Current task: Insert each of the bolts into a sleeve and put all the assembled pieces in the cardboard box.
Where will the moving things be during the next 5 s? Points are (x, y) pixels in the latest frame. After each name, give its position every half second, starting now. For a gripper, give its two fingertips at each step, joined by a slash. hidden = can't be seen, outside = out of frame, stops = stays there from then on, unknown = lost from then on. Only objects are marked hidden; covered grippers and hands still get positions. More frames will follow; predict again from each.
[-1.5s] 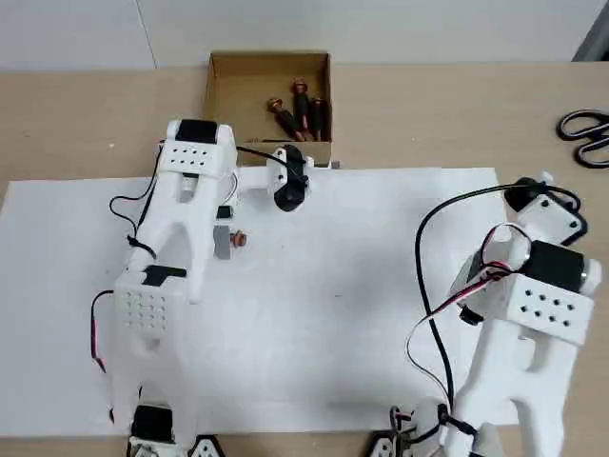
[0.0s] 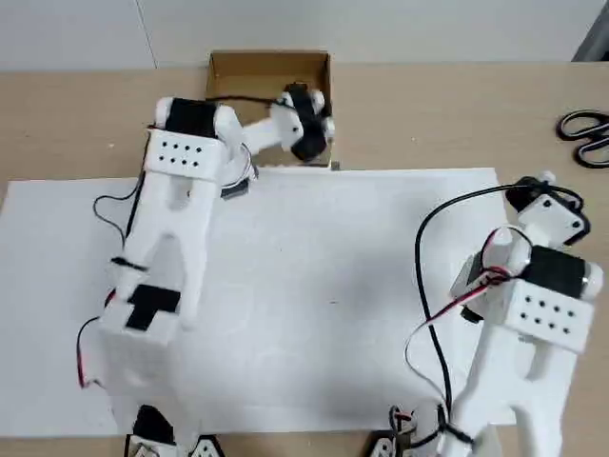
copper bolt: hidden hidden (175, 217) (145, 268) (159, 280) (161, 275) (178, 281) (208, 287) (217, 289) (229, 292) (238, 296)
black sleeve: hidden hidden (415, 285) (372, 310) (348, 308) hidden hidden hidden (264, 338) stops
left gripper: (223, 179)/(227, 190) (193, 187)/(206, 191) (164, 195)/(185, 191) (126, 254)/(144, 243) (138, 268)/(154, 257) (140, 267)/(157, 254) (159, 272)/(176, 260) (190, 276)/(209, 265) (198, 278)/(218, 267) (212, 278)/(233, 270) (222, 280)/(244, 273)
right gripper: (471, 259)/(488, 267) (437, 270)/(460, 273) (403, 281)/(432, 279) (356, 313)/(383, 304) (334, 311)/(360, 300) (304, 321)/(326, 306) (283, 334)/(303, 318) (269, 346)/(288, 329) (256, 346)/(276, 329) (251, 344)/(272, 328) (250, 344)/(271, 328)

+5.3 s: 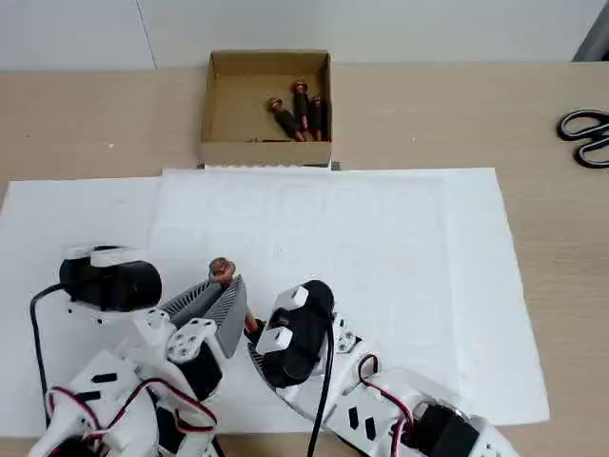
copper bolt: (235, 296) (234, 303) (239, 305) (244, 307) (247, 307) (247, 305) (251, 304) hidden (272, 323) (298, 297) (309, 288)
black sleeve: (261, 336) (260, 336) (261, 330) (263, 324) (264, 321) (266, 320) (269, 319) (269, 319) (270, 320) (297, 294) (307, 285)
left gripper: (219, 281)/(241, 275) (214, 290)/(239, 285) (220, 293)/(245, 287) (225, 295)/(251, 290) (228, 295)/(255, 291) (227, 294)/(258, 291) (224, 290)/(262, 289) (216, 285)/(252, 286) (198, 276)/(211, 276) (194, 278)/(203, 278) (178, 280)/(187, 281)
right gripper: (249, 344)/(270, 328) (249, 344)/(270, 328) (252, 339)/(272, 322) (254, 334)/(274, 317) (257, 331)/(275, 313) (258, 330)/(276, 312) (260, 328)/(278, 310) (261, 328)/(280, 310) (261, 328)/(281, 310) (286, 302)/(308, 286) (296, 293)/(318, 278)

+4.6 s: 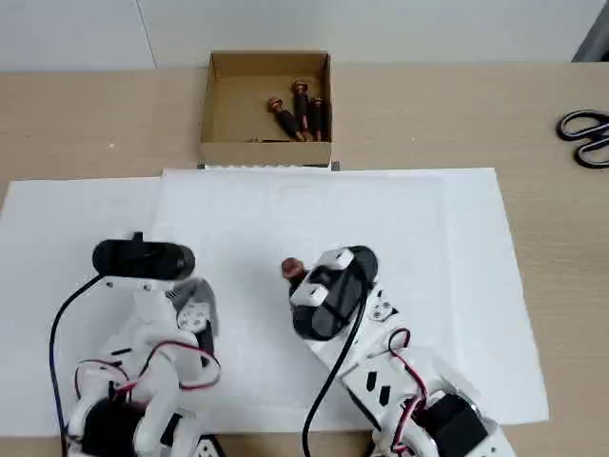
copper bolt: (304, 291) (310, 287) (316, 283) (323, 261) (337, 166) hidden hidden hidden hidden hidden (289, 107)
black sleeve: (303, 288) (308, 284) (314, 281) (322, 259) (337, 165) (322, 101) (299, 81) (289, 91) (283, 95) (286, 96) (288, 97)
left gripper: (193, 279)/(203, 279) (174, 281)/(184, 281) (156, 282)/(165, 283) (141, 283)/(150, 284) stops
right gripper: (292, 296)/(314, 281) (297, 293)/(319, 278) (302, 289)/(325, 275) (308, 268)/(332, 254) (323, 174)/(348, 162) (309, 107)/(333, 97) (285, 81)/(309, 75) (277, 91)/(305, 84) (288, 94)/(328, 86) (327, 105)/(362, 99) (368, 124)/(396, 121)

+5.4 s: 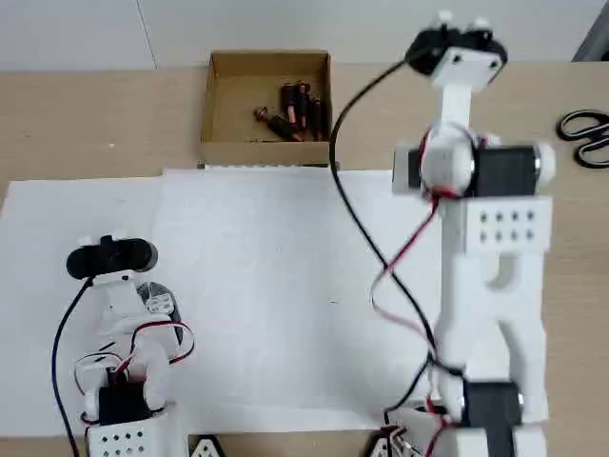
right gripper: (411, 164)/(427, 163) (414, 231)/(426, 229) (400, 267)/(409, 264) (396, 275)/(405, 273) stops

